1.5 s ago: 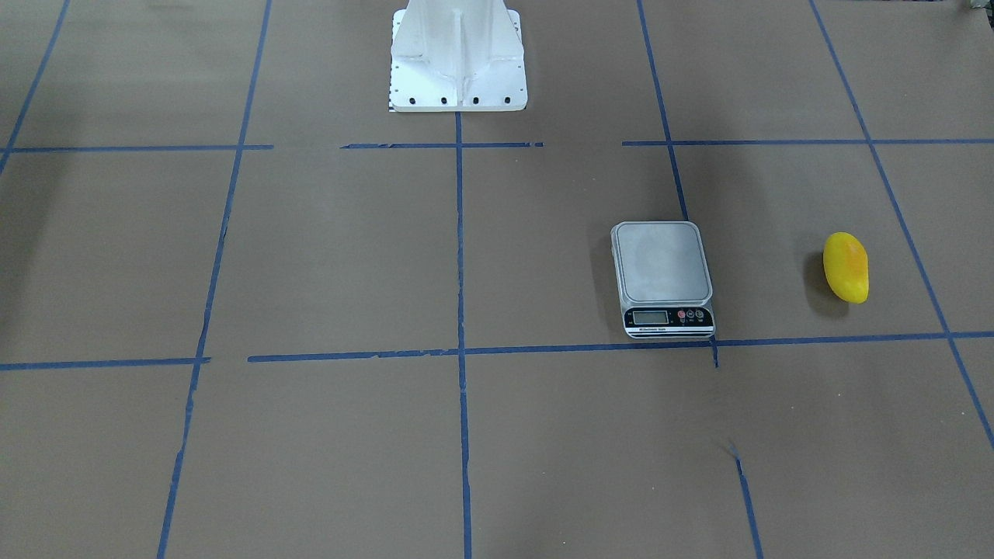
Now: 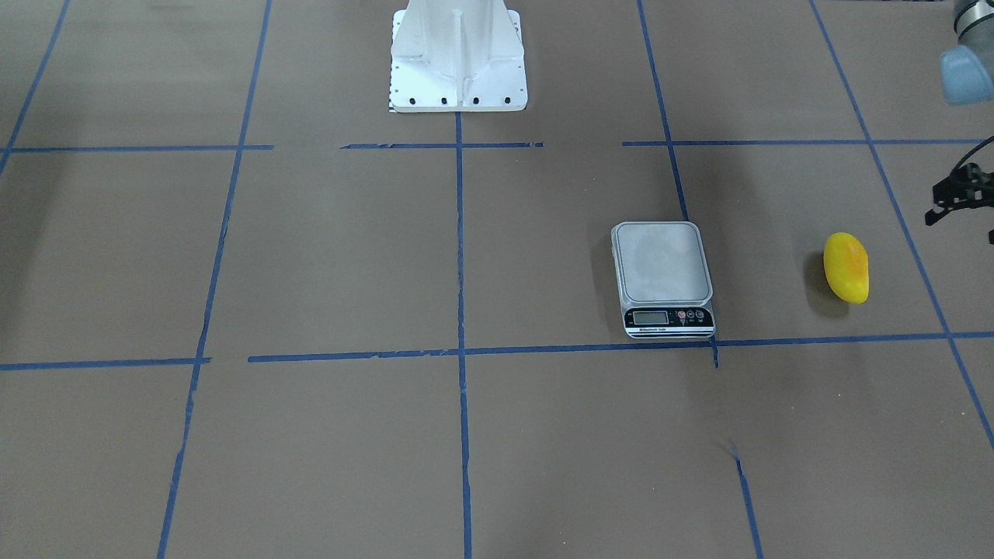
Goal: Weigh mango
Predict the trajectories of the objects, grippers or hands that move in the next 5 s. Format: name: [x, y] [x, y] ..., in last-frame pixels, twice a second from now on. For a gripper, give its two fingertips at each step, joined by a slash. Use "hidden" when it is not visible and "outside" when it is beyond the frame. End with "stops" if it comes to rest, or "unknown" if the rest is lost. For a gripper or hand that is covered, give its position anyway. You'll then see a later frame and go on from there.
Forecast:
yellow mango: [846, 267] [846, 267] [846, 267] [837, 264] [809, 254] [772, 250] [727, 253] [682, 256] [673, 255] stops
black robot gripper: [929, 220]/[991, 239] [862, 239]/[920, 254] [832, 254]/[884, 266] [813, 260]/[862, 267] [784, 251]/[835, 252] [748, 249]/[799, 245] [703, 252]/[753, 249] [658, 255]/[707, 252] outside outside outside

